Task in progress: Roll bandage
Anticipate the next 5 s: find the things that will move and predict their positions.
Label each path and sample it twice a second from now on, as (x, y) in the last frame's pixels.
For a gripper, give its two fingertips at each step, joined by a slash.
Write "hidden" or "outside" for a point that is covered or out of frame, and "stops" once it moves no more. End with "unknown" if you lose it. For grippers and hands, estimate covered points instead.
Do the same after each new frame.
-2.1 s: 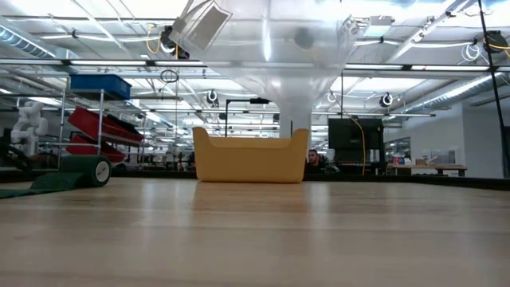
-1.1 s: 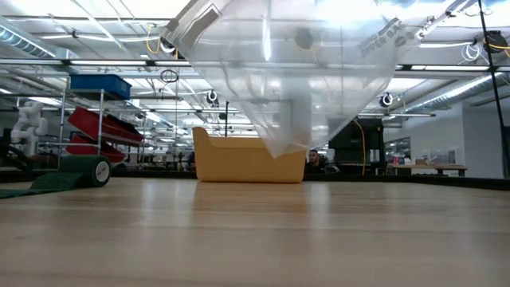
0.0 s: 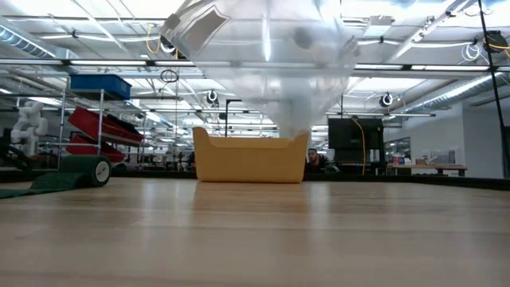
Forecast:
clear plastic zipper bag: (269, 53) (258, 45) (232, 32) (206, 19) (217, 19) (206, 32) (191, 26) (190, 27) (178, 22) (155, 11) (142, 11)

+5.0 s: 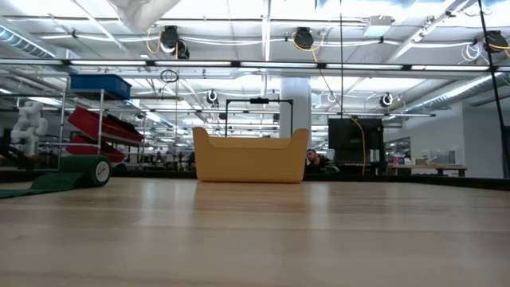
clear plastic zipper bag: (142, 11) hidden hidden hidden hidden hidden hidden hidden (172, 26) (163, 23) (147, 18)

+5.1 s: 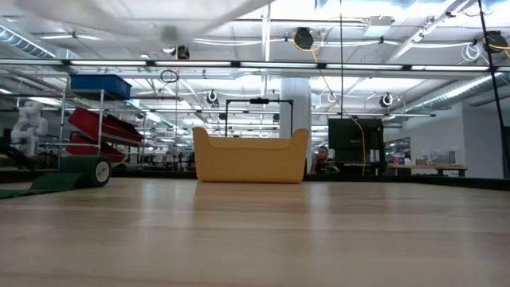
clear plastic zipper bag: (143, 18) (182, 48) (219, 78) (248, 108) (274, 126) (291, 128) (320, 143) (346, 163) stops
pink bandage roll: hidden hidden (246, 118) (257, 145) (261, 157) (268, 162) (286, 168) (307, 172) stops
left gripper: outside outside outside outside outside outside outside outside outside (84, 129)/(92, 128) (65, 141)/(76, 137)
right gripper: outside outside outside (267, 44)/(270, 46) (298, 78)/(301, 80) (327, 81)/(331, 83) (360, 81)/(366, 81) (373, 54)/(381, 54) (364, 21)/(370, 24) outside outside

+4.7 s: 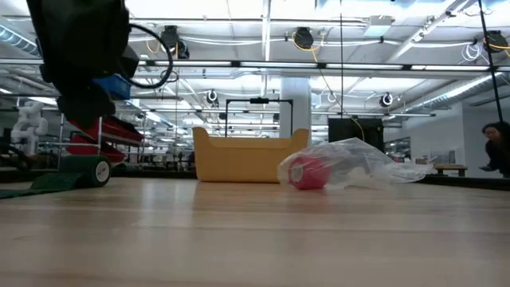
green bandage roll: (72, 175) (72, 175) (72, 175) (77, 176) (83, 177) stops
left gripper: (84, 129)/(92, 128) (51, 142)/(69, 137) (16, 145)/(49, 136) (31, 149)/(63, 145) (47, 153)/(77, 154) (62, 156)/(91, 163) (63, 154)/(87, 150) (64, 153)/(83, 137) (74, 166)/(87, 143) (82, 166)/(92, 143) (80, 167)/(90, 145)

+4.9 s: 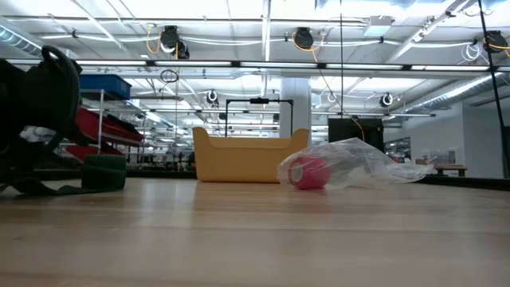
green bandage roll: (87, 178) (87, 178) (87, 178) (91, 177) (96, 175) (100, 171) (120, 132) (149, 86) hidden hidden hidden
left gripper: (80, 167)/(90, 145) (81, 168)/(91, 146) (89, 174)/(99, 151) (95, 176)/(107, 153) (99, 174)/(112, 150) (104, 163)/(120, 141) (121, 86)/(142, 72) outside outside outside outside

